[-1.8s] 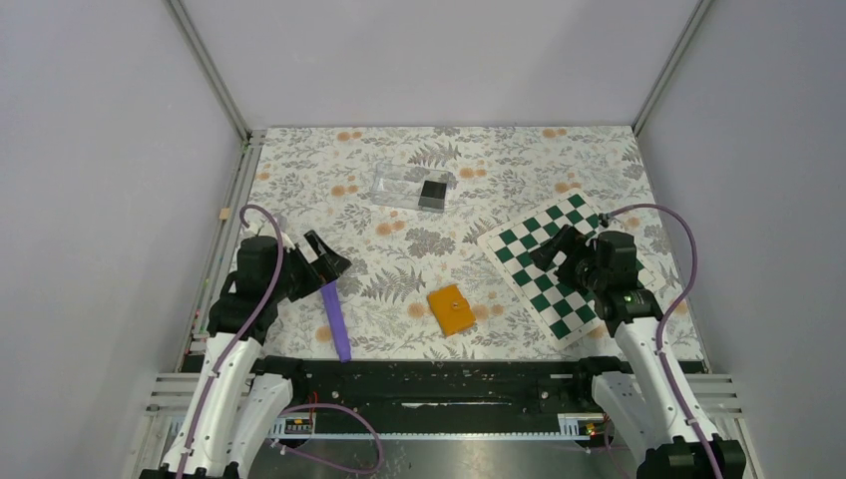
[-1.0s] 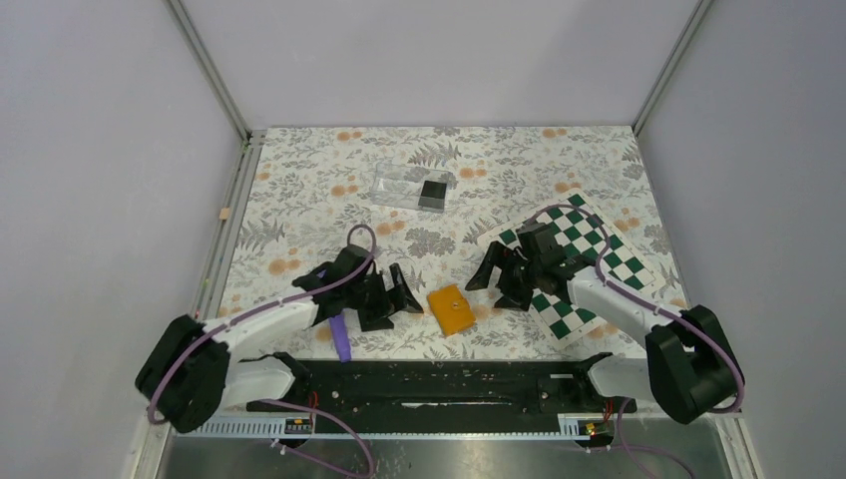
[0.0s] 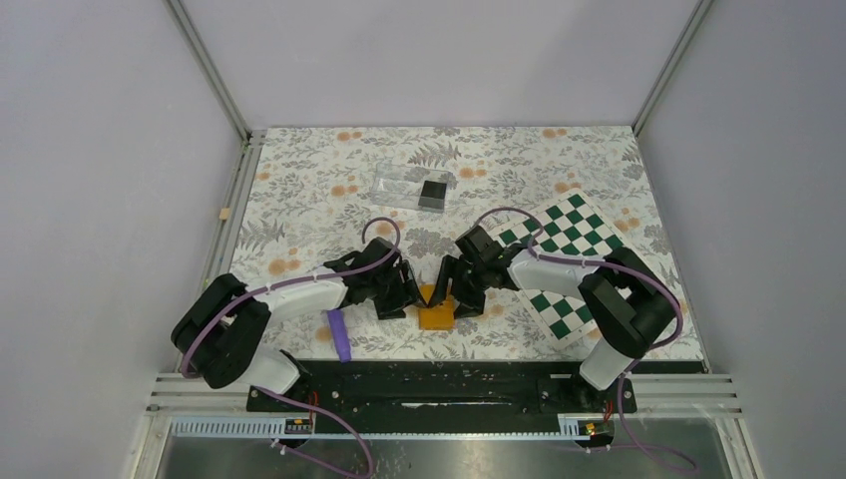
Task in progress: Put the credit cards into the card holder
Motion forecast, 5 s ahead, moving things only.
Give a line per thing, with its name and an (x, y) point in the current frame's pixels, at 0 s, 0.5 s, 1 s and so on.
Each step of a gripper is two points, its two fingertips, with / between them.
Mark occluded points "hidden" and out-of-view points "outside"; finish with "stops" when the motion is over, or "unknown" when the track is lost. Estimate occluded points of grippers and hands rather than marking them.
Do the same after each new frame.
orange card holder: (436, 307) (428, 305) (420, 303) (420, 303) (418, 303) (419, 301) (422, 299) (423, 299) stops
robot's left gripper: (405, 314)/(425, 305) (398, 311)/(418, 304) (382, 310)/(401, 301) (395, 307)/(410, 299) (394, 307)/(405, 300) (403, 302)/(404, 302) (405, 301)/(406, 301) stops
robot's right gripper: (428, 306)/(452, 316) (425, 304)/(447, 309) (419, 308)/(440, 310) (418, 303)/(438, 305) (416, 299)/(438, 300) (410, 297)/(431, 294) (430, 297)/(444, 293) (428, 298)/(448, 295) (423, 295)/(441, 293) (430, 290)/(442, 289) (446, 286)/(457, 285)

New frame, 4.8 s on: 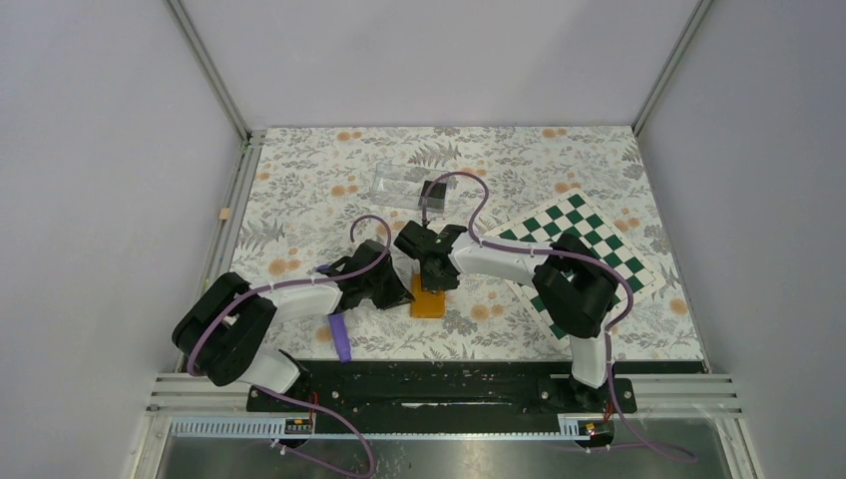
orange card holder: (428, 296) (428, 296) (428, 296) (426, 297) (422, 298) (417, 274) (413, 265) (404, 271) (402, 286) (408, 288) (409, 288)
robot's left gripper: (410, 299)/(411, 298) (410, 299)/(411, 298) (400, 302)/(410, 296) (410, 298)/(419, 291) (402, 304)/(413, 298) (389, 284)/(408, 278) (408, 276)/(409, 276) (395, 277)/(397, 276) (396, 296)/(398, 296) (401, 300)/(404, 300) (405, 297)/(407, 297)
robot's right gripper: (435, 287)/(445, 287) (452, 284)/(466, 283) (435, 294)/(452, 293) (431, 291)/(442, 294) (435, 292)/(435, 292) (432, 269)/(432, 269) (429, 259)/(429, 259) (424, 259)/(453, 262) (412, 276)/(438, 272) (407, 286)/(426, 281) (430, 282)/(434, 281)

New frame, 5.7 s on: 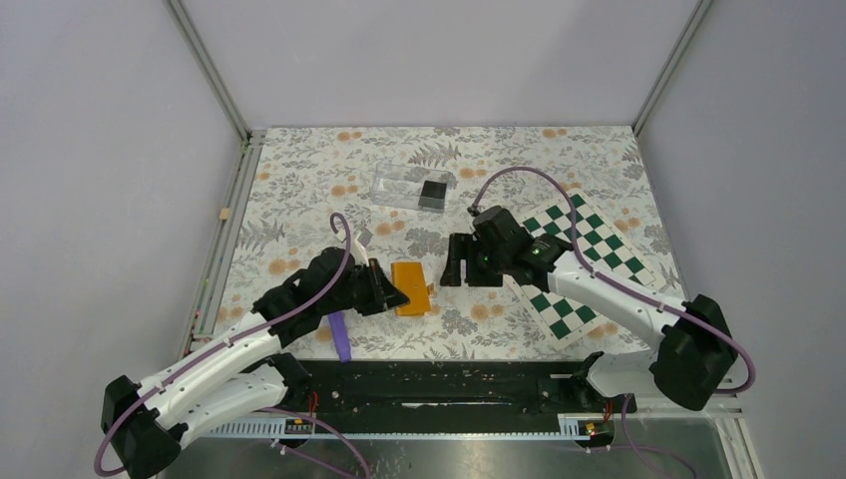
orange card holder: (411, 288) (412, 287) (422, 283) (442, 286) (448, 319) (443, 333) (438, 347) (455, 354) (448, 330) stops
robot's left gripper: (406, 299)/(407, 299) (408, 298)/(409, 298) (392, 300)/(416, 296) (362, 269)/(394, 286) (414, 267)/(422, 312) (444, 278)/(438, 326) (440, 298)/(433, 332) (433, 320)/(433, 324) (429, 305)/(429, 306) (425, 299)/(425, 300) (425, 285)/(430, 299)
robot's right gripper: (442, 282)/(467, 282) (429, 289)/(437, 289) (430, 289)/(430, 289) (432, 286)/(432, 286) (446, 312)/(446, 312) (447, 313)/(447, 313) (446, 311)/(446, 311) (446, 304)/(446, 304) (444, 300)/(451, 279) (451, 313)/(458, 292) (444, 300)/(444, 300)

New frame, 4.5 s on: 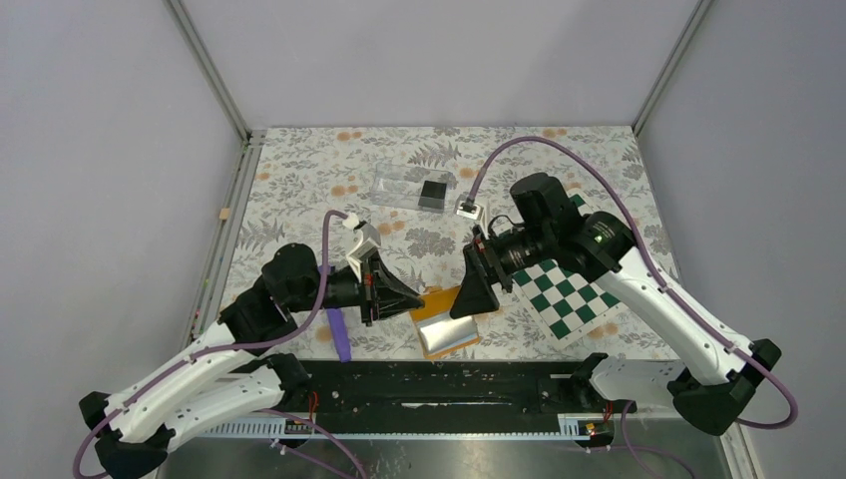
orange card holder: (444, 322) (448, 325) (447, 295) (447, 277) (448, 278) (451, 287) (453, 295) stops
robot's left gripper: (425, 299)/(425, 300) (425, 284)/(431, 299) (388, 266)/(416, 275) (384, 295)/(409, 296) (395, 298)/(415, 298) (396, 294)/(415, 295) (407, 293)/(422, 294) (413, 292)/(424, 294) (413, 289)/(425, 293) (403, 300)/(418, 304) (412, 306)/(425, 311)
robot's right gripper: (451, 313)/(458, 292) (443, 300)/(443, 300) (446, 281)/(446, 281) (450, 249)/(450, 249) (449, 253)/(449, 253) (453, 263)/(453, 263) (454, 270)/(454, 270) stops

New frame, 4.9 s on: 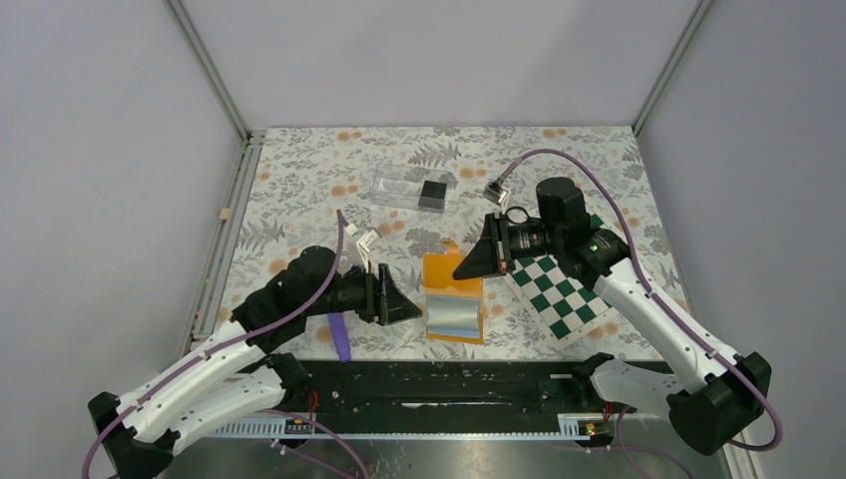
orange card holder: (453, 298) (453, 298) (452, 302) (453, 302) (436, 311) (436, 323) (435, 335) (435, 321) (439, 275) (445, 294) (452, 299)
robot's left gripper: (408, 306)/(421, 310) (418, 302)/(430, 308) (432, 288)/(441, 296) (443, 289)/(444, 289) (428, 301)/(428, 301) (430, 323)/(431, 323) (432, 326)/(432, 326) (387, 285)/(412, 294) stops
robot's right gripper: (454, 275)/(454, 275) (454, 275)/(454, 275) (453, 279)/(453, 279) (452, 276)/(453, 278) (454, 280)/(470, 276) (446, 314)/(470, 298) (445, 317)/(446, 316) (443, 305)/(443, 305) (449, 267)/(449, 267) (459, 288)/(460, 289) (465, 289)/(489, 307)

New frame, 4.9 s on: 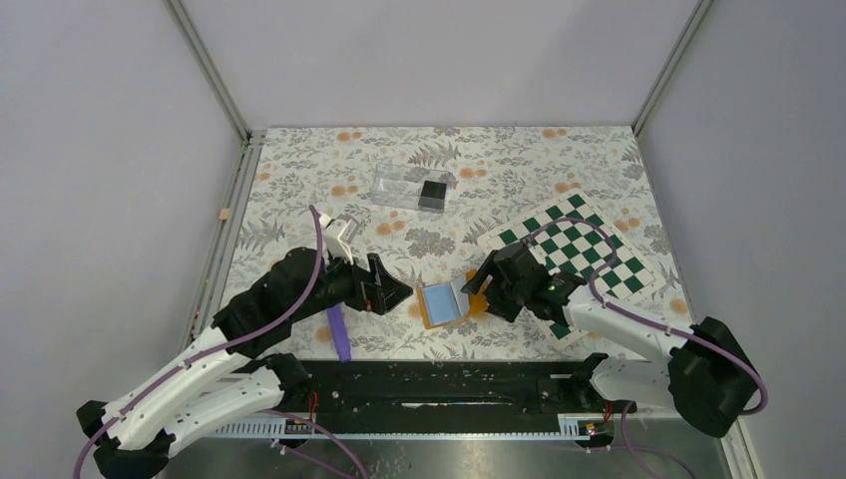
clear plastic tray: (411, 189) (411, 189) (411, 189) (411, 189) (411, 189) (411, 189) (414, 190) (416, 203) (413, 234) (418, 247) (418, 247)
stack of black credit cards: (432, 195) (432, 195) (432, 195) (432, 195) (432, 195) (432, 195) (435, 196) (437, 209) (436, 234) (440, 247) (440, 247)
robot's left gripper: (383, 279)/(412, 288) (386, 278)/(418, 280) (387, 246)/(417, 241) (411, 196)/(440, 191) (390, 182)/(418, 175) (378, 209)/(407, 204) (374, 229)/(403, 225) (370, 235)/(399, 231) (364, 256)/(392, 251) (362, 264)/(390, 258) (362, 271)/(390, 266)
robot's right gripper: (463, 289)/(486, 307) (462, 281)/(478, 285) (465, 304)/(465, 304) (463, 299)/(463, 299) (455, 241)/(476, 249) (433, 175)/(456, 183) (448, 196)/(455, 198) (449, 209)/(449, 209) (451, 235)/(451, 235) (452, 248)/(473, 249) (478, 286)/(495, 286)

